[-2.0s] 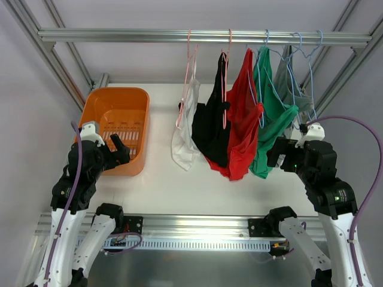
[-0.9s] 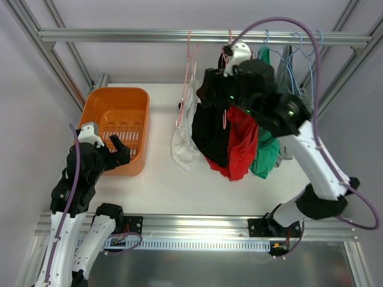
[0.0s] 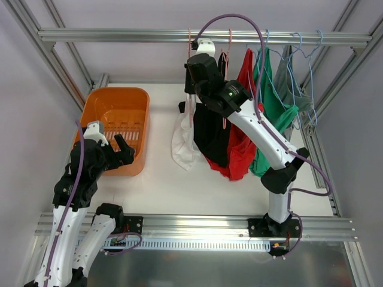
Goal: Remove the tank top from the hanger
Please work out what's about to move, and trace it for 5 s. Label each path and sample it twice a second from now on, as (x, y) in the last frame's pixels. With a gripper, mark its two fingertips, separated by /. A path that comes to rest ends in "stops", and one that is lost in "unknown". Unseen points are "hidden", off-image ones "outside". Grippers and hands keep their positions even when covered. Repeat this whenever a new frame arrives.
white tank top: (186, 132) (185, 128) (186, 128) (196, 139) (192, 126) (191, 123) (194, 128) (206, 152) (209, 163) stops
pink wire hanger: (190, 81) (191, 82) (194, 84) (208, 92) (202, 87) (204, 81) (214, 101) (227, 128) (230, 140) (230, 142) (228, 144)
pink wire hanger: (226, 81) (226, 81) (226, 81) (227, 88) stops
blue wire hanger: (257, 79) (257, 79) (257, 79) (261, 87) stops
robot's left gripper: (111, 154)/(133, 149) (112, 154)/(134, 150) (113, 154)/(134, 150) (128, 140)/(148, 139) (127, 140)/(147, 140) (127, 141)/(147, 141) (128, 133)/(148, 133) (176, 116)/(193, 124) (192, 110)/(198, 114) (194, 114)/(198, 116) (185, 108)/(185, 108)
robot's right gripper: (189, 80)/(190, 80) (194, 79)/(195, 79) (195, 83)/(195, 83) (217, 90)/(217, 90) (203, 88)/(203, 88) (206, 84)/(207, 84) (218, 102)/(218, 102) (239, 139)/(239, 139) (239, 149)/(239, 149) (239, 150)/(239, 150) (239, 155)/(240, 155)

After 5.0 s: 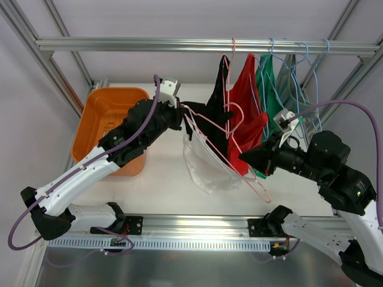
white tank top: (208, 164) (202, 168) (204, 179) (197, 181) (194, 182) stops
pink wire hanger: (228, 143) (230, 157) (199, 114) (186, 106) (223, 108) (221, 123) (209, 97) (202, 86) stops
robot's left gripper: (185, 108)/(185, 108) (163, 112)/(163, 112) (182, 146)/(182, 147) (178, 171)/(178, 171) (157, 151)/(178, 156) (125, 150)/(149, 153) (125, 157)/(149, 161) (125, 157)/(149, 161) (124, 157)/(149, 161) (150, 160)/(173, 166) (186, 175)/(205, 182)
robot's right gripper: (239, 155)/(240, 155) (245, 170)/(245, 170) (216, 135)/(216, 135) (203, 133)/(203, 133) (235, 131)/(235, 130) (226, 122)/(226, 122) (212, 87)/(212, 87) (201, 89)/(201, 89) (203, 92)/(216, 91) (216, 130)/(236, 119) (251, 159)/(270, 144)

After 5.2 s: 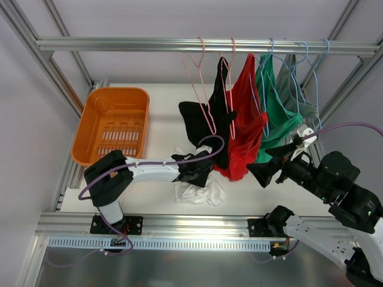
white tank top: (194, 182) (168, 160) (142, 138) (120, 126) (121, 134) (121, 139) stops
black tank top: (211, 122) (211, 122) (211, 122) (211, 122) (211, 122) (211, 122) (211, 122) (213, 121) (215, 121) (224, 129) (234, 140)
pink wire hanger: (230, 88) (228, 88) (227, 88) (227, 88) (223, 88) (221, 88) (224, 88) (232, 88) (240, 91) (252, 107) (266, 130)
robot's left gripper: (195, 180)/(204, 184) (185, 171)/(185, 171) (141, 125)/(142, 125) (104, 113)/(122, 104) (111, 134)/(134, 129) (114, 151)/(137, 147) (117, 150)/(140, 147) (118, 150)/(141, 147) (125, 149)/(146, 148) (155, 119)/(172, 129) (221, 108)/(233, 121)
robot's right gripper: (247, 164)/(265, 150) (248, 163)/(267, 150) (246, 161)/(265, 148) (243, 154)/(264, 142) (234, 102)/(255, 97) (222, 93)/(238, 90) (224, 85)/(238, 83) (225, 87)/(226, 87) (239, 82)/(240, 82) (247, 106)/(247, 106) (270, 141)/(270, 141)

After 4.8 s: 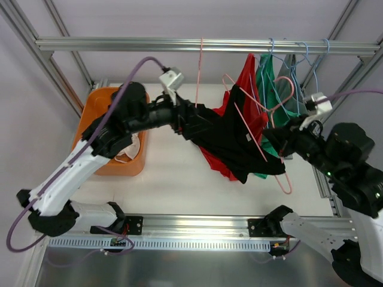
pink wire hanger: (198, 87) (200, 87) (197, 87) (197, 87) (198, 87) (197, 87) (198, 87) (201, 87) (202, 87) (201, 87) (207, 86)
black tank top: (233, 138) (236, 142) (234, 145) (231, 153) (220, 162) (204, 170) (199, 173) stops
pink wire hanger: (264, 126) (267, 138) (268, 145) (271, 151) (248, 122) (270, 100) (261, 108) (239, 100) (223, 88) (216, 87) (219, 86)
robot's left gripper: (199, 110)/(212, 124) (229, 105)/(237, 112) (223, 105)/(224, 105) (195, 98)/(196, 98) (196, 160)/(196, 160) (173, 165)/(174, 166) (147, 152)/(169, 161) (138, 156)/(160, 166) (141, 158)/(163, 168) (175, 155)/(195, 162) (194, 165)/(213, 173)
robot's right gripper: (264, 130)/(264, 130) (268, 148)/(268, 148) (268, 149)/(268, 149) (283, 174)/(283, 174) (249, 140)/(249, 140) (261, 110)/(261, 110) (258, 130)/(258, 130) (235, 82)/(235, 82) (219, 88)/(219, 87) (225, 101)/(250, 97) (263, 139)/(286, 129)

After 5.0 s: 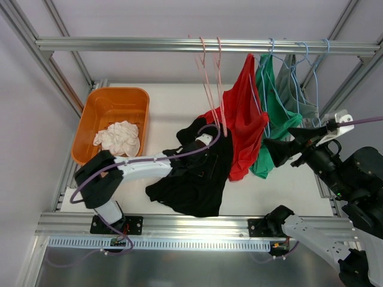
pink wire hanger: (207, 86) (200, 85) (196, 84) (187, 78) (191, 80) (205, 86) (195, 87) (193, 86) (197, 86) (194, 86) (199, 87)
black tank top: (199, 173) (196, 172) (181, 163) (148, 129) (122, 122) (86, 106) (118, 124) (126, 129) stops
pink wire hanger: (220, 86) (214, 85) (204, 80) (207, 77) (229, 82) (222, 88) (216, 86) (223, 87) (222, 87) (218, 87) (221, 87)
blue wire hanger: (261, 87) (261, 87) (261, 87) (261, 87) (261, 87) (261, 87) (261, 87) (261, 87) (262, 87) (267, 85) (277, 104)
robot's left gripper: (194, 165)/(212, 173) (203, 168)/(204, 168) (179, 142)/(180, 142) (134, 93)/(135, 93) (106, 88)/(107, 88) (57, 59)/(58, 59) (94, 83)/(107, 79) (98, 116)/(122, 111) (125, 146)/(145, 149) (132, 124)/(149, 133) (180, 96)/(194, 113)
robot's right gripper: (264, 137)/(288, 128) (261, 152)/(282, 138) (256, 150)/(278, 138) (257, 147)/(279, 135) (254, 144)/(276, 132) (249, 141)/(271, 129) (248, 139)/(270, 128) (258, 94)/(281, 90) (262, 91)/(262, 91) (267, 87)/(267, 87) (275, 115)/(275, 115)

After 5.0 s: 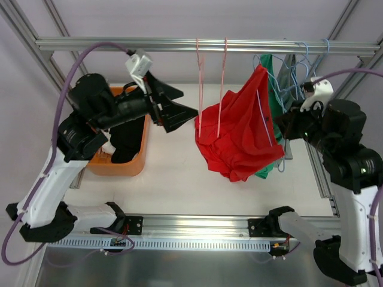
pink wire hanger: (200, 87) (192, 86) (199, 87) (198, 87) (192, 87) (199, 87) (192, 86) (199, 87) (193, 87) stops
red tank top: (241, 133) (248, 153) (248, 154) (244, 152) (246, 156) (238, 162) (229, 166) stops
blue wire hanger: (278, 106) (290, 146) (288, 150) (282, 153) (296, 149) (291, 87) (323, 82) (289, 132) (273, 94) (255, 89) (251, 87)
robot's left gripper: (185, 93)/(200, 111) (256, 108)/(266, 125) (259, 107)/(264, 114) (245, 93)/(246, 93) (236, 84)/(236, 84) (239, 156)/(239, 156) (211, 182)/(211, 182) (190, 171)/(206, 185) (188, 179)/(203, 195) (184, 182)/(198, 197) (185, 175)/(202, 188)
robot's right gripper: (276, 118)/(276, 118) (289, 157)/(289, 157) (290, 162)/(290, 162) (286, 166)/(286, 166) (297, 178)/(297, 178) (282, 129)/(282, 129) (311, 125)/(311, 125) (288, 150)/(288, 150) (268, 101)/(268, 101) (247, 88)/(247, 88) (239, 99)/(261, 95)

